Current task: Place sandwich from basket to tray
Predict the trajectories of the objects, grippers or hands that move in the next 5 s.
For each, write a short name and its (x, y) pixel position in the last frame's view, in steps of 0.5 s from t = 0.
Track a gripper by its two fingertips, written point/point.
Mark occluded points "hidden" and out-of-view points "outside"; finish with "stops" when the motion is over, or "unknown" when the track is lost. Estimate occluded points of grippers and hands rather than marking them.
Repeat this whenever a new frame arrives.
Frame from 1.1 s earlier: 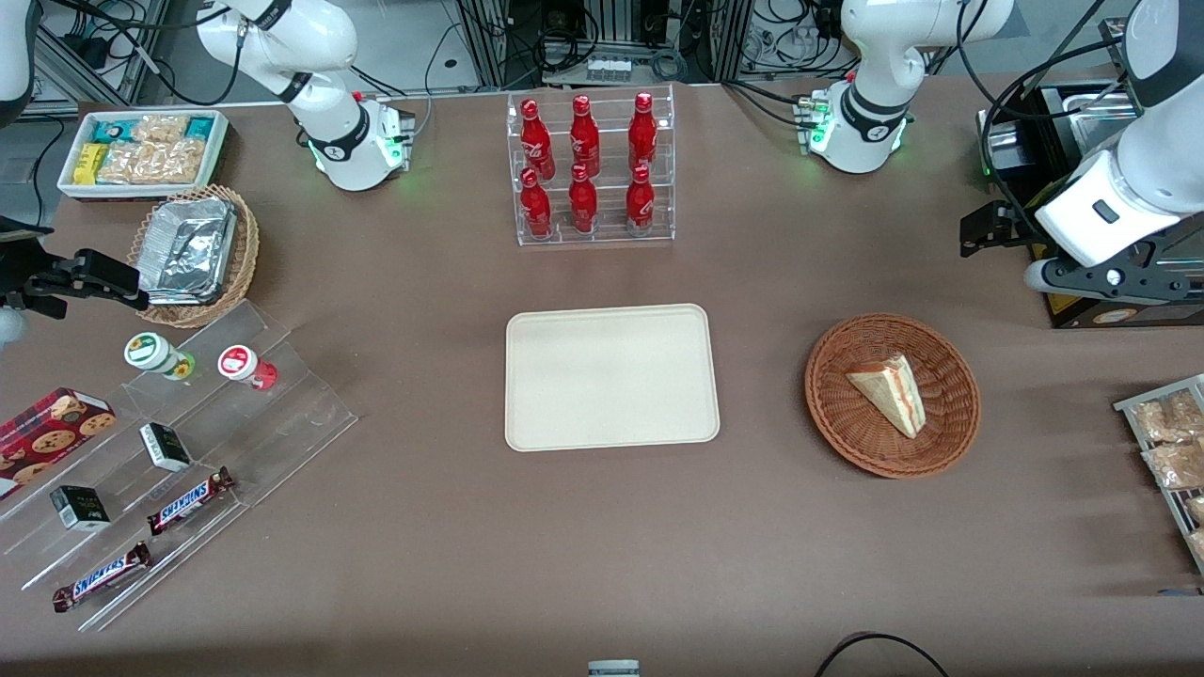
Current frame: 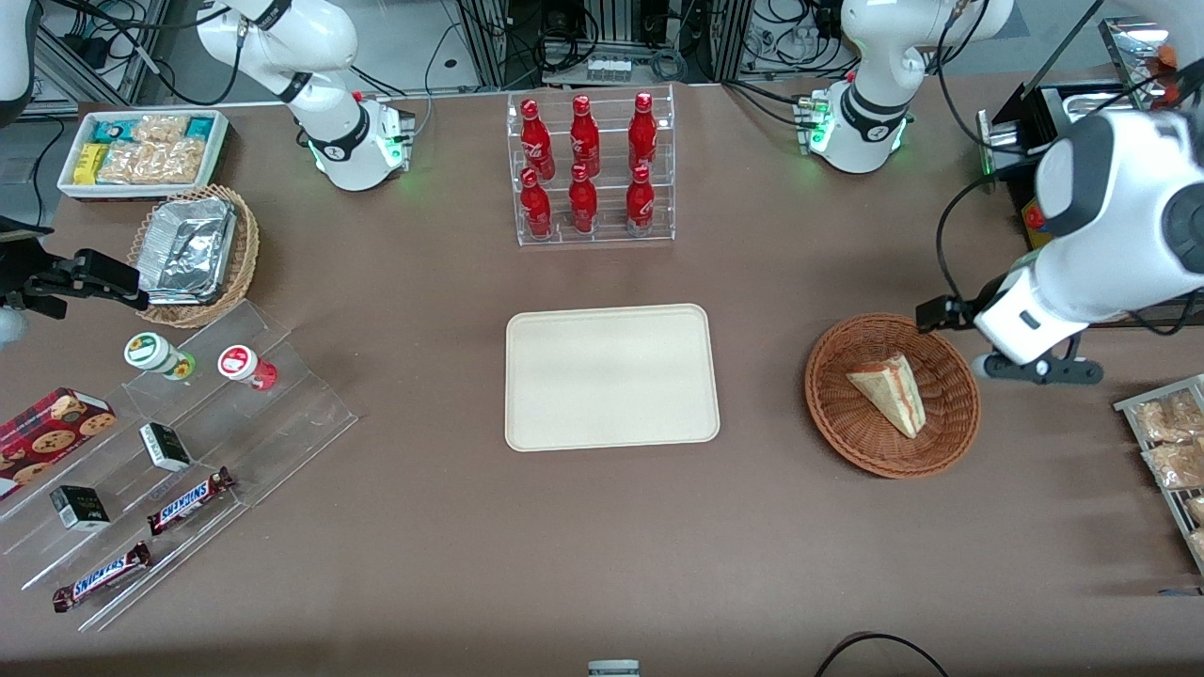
triangular sandwich: (890, 393) (890, 393) (890, 393) (890, 393) (890, 393) (890, 393) (896, 384) (850, 377) (766, 373) (682, 372) (632, 374)
gripper: (923, 328)/(988, 332) (903, 364)/(959, 355) (895, 383)/(936, 354) (891, 387)/(927, 355) (882, 398)/(916, 367) (880, 392)/(900, 374) (894, 371)/(903, 364) (860, 360)/(869, 356) (761, 349)/(770, 348) (678, 347)/(687, 348) (630, 351)/(638, 351)

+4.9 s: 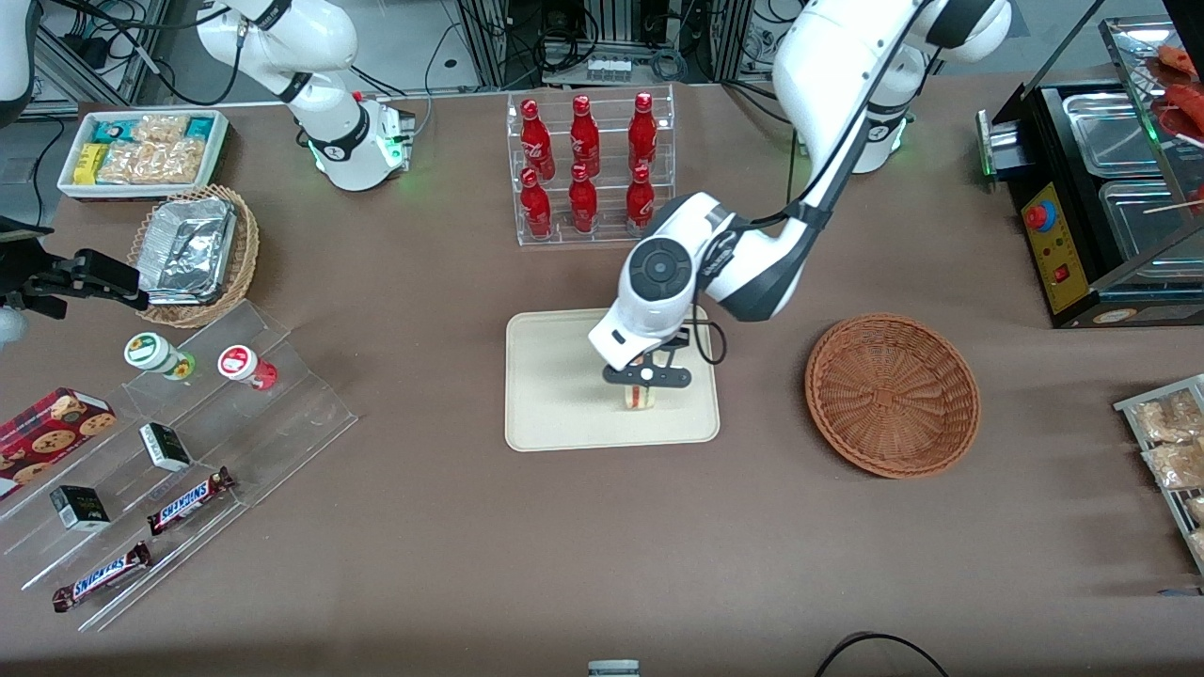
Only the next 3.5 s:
triangular sandwich: (638, 372) (614, 380) stops
gripper: (639, 350)/(648, 350) (611, 362)/(619, 362) (605, 365)/(613, 364) (581, 369)/(624, 367) (606, 368)/(662, 361) (691, 382)/(752, 375) (786, 382)/(851, 379) (875, 358)/(940, 354)

